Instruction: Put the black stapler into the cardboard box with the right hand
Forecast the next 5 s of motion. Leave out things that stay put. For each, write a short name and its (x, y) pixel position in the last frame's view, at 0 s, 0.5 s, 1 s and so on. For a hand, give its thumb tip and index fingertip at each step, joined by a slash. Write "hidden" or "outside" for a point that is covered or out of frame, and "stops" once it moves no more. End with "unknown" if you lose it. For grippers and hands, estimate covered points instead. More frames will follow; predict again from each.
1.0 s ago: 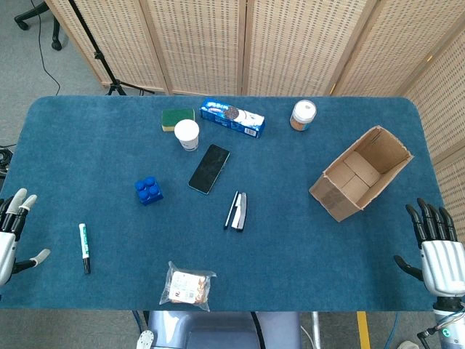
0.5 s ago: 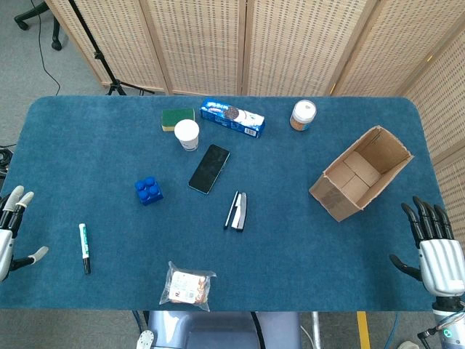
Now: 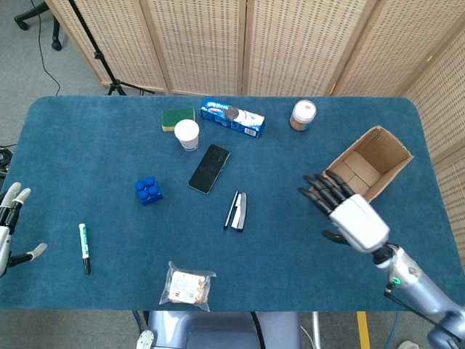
black and silver stapler: (236, 212) (236, 212) (236, 212) (236, 212) (236, 212) (235, 214) hidden hidden (360, 160) hidden (333, 177)
right robot hand: (323, 233)/(299, 189) (282, 228)/(247, 198) (243, 220)/(230, 203) (235, 226)/(221, 207) (239, 228)/(220, 206) (230, 234)/(217, 218) (244, 192)/(236, 173) (336, 172)/(327, 166) (355, 179)/(343, 172) (359, 178)/(345, 163) (372, 183)/(359, 140)

